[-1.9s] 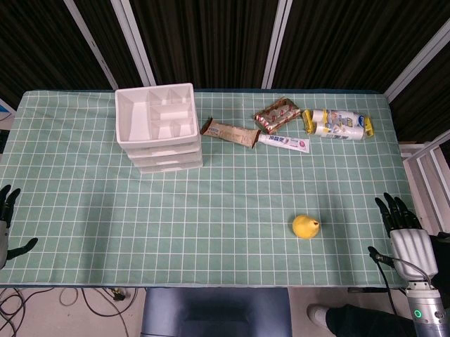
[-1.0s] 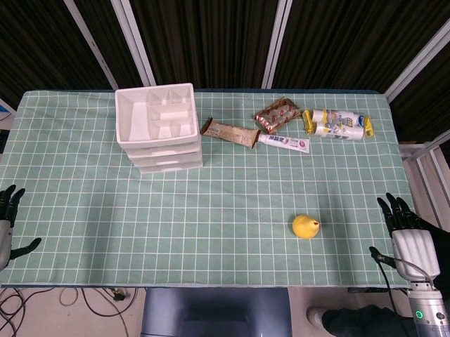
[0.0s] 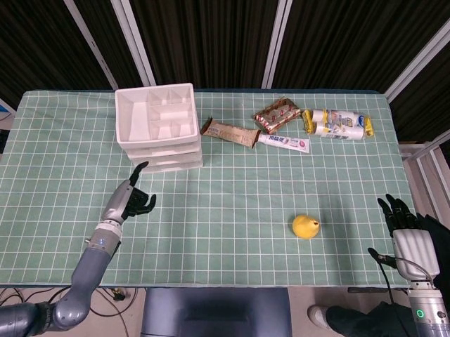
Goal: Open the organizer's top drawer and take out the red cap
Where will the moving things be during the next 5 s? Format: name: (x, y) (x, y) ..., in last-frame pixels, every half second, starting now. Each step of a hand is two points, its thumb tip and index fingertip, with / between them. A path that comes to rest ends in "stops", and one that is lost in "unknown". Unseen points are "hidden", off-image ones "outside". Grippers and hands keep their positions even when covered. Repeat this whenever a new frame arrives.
clear plastic drawer: (159, 127) (159, 127) (159, 127) (159, 126) (162, 128) (164, 133) stops
left robot hand: (155, 195)/(148, 163) (169, 187)/(160, 157) (179, 182)/(170, 152) (186, 179)/(175, 150) (188, 178)/(181, 152) (190, 181)/(185, 156) (190, 186)/(187, 161) (184, 193)/(185, 167) (171, 193)/(176, 166) (154, 182)/(159, 156) (145, 180)/(150, 157)

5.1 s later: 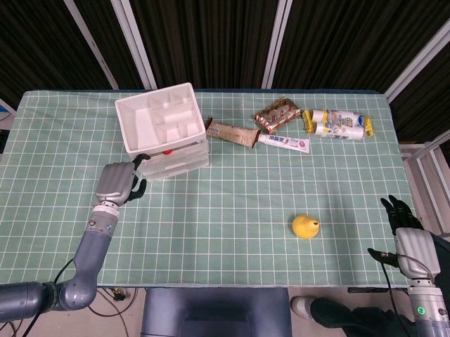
white plastic organizer: (163, 130) (163, 130) (163, 132) (164, 134) (164, 137) (164, 139) stops
clear plastic drawer: (165, 136) (165, 137) (167, 141) (170, 146) (172, 149) (175, 154) (179, 159) (183, 162) stops
red cap: (167, 150) (167, 152) (170, 156) (174, 160) (179, 164) (185, 169) (190, 174) (194, 177) (196, 179) (196, 179) hidden
left robot hand: (144, 180)/(149, 157) (143, 182)/(148, 163) (152, 186)/(157, 169) (159, 191)/(165, 174) (166, 196)/(172, 179) (173, 201)/(181, 185) (181, 205)/(189, 190) (187, 209)/(196, 194) (191, 210)/(201, 193) (194, 203)/(206, 177) (199, 189)/(211, 167)

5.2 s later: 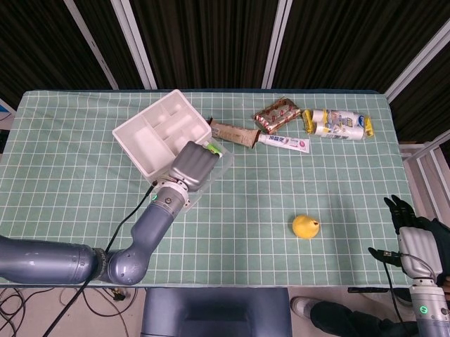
red cap: hidden hidden hidden hidden hidden hidden (208, 165) (160, 180) (130, 211) (137, 222) (143, 224)
left robot hand: (201, 183)/(213, 164) (196, 183)/(207, 168) (194, 183)/(203, 171) (194, 183)/(200, 174) (193, 183)/(198, 174) (198, 176)/(204, 166) (205, 170)/(212, 159) (156, 185)/(164, 173) (125, 215)/(132, 204) (133, 226)/(139, 216) (137, 228)/(147, 212)

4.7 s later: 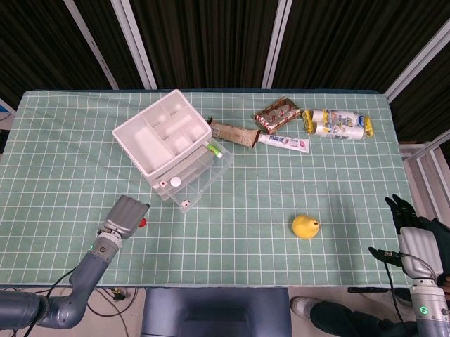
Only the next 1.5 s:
left robot hand: (138, 226)/(144, 217) (137, 230)/(149, 209) (122, 225)/(129, 193) (66, 227)/(59, 177)

